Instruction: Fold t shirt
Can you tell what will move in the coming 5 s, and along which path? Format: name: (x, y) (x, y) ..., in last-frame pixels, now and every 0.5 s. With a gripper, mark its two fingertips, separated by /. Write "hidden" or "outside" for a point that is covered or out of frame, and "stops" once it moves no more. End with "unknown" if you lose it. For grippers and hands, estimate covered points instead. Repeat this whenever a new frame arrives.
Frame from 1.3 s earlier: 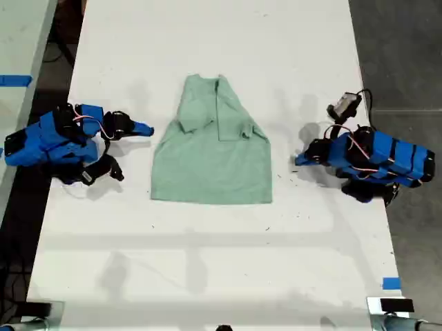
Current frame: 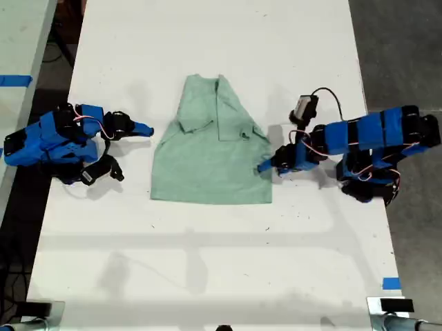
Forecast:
light green t-shirt: (211, 150) (211, 150) (207, 148) (202, 147) stops
robot's right gripper: (276, 169)/(289, 173) (268, 170)/(273, 172) (263, 165)/(264, 165) (215, 165)/(216, 165) (212, 166)/(229, 165) (277, 159)/(278, 160) (290, 168)/(291, 169) (291, 165)/(292, 166) stops

